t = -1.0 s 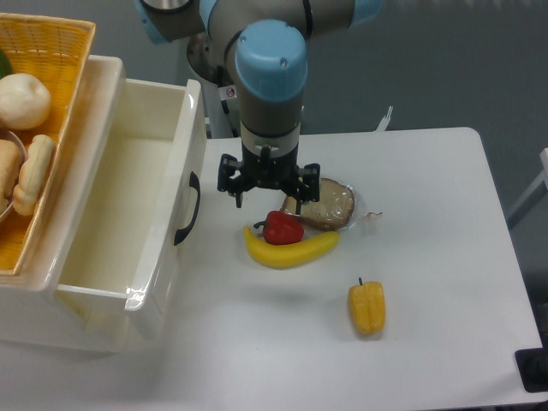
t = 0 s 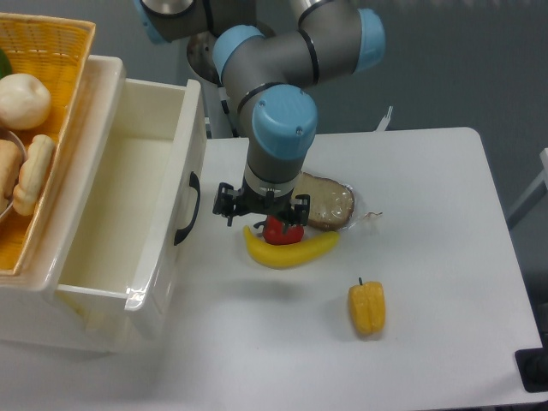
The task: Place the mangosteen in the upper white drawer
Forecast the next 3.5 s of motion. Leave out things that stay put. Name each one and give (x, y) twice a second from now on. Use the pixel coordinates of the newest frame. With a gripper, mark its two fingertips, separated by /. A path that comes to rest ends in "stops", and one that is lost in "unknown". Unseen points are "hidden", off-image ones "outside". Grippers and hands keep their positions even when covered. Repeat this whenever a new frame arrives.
white drawer with black handle: (132, 195) (132, 195) (129, 195) (111, 192) (91, 190) (80, 188) (77, 188) (75, 187)
gripper: (281, 230)/(231, 223) (278, 235)/(229, 228) (262, 239)/(215, 230) (249, 240)/(200, 230) (225, 241)/(177, 227) (214, 241)/(166, 226) (212, 241)/(164, 225) (293, 238)/(245, 224)

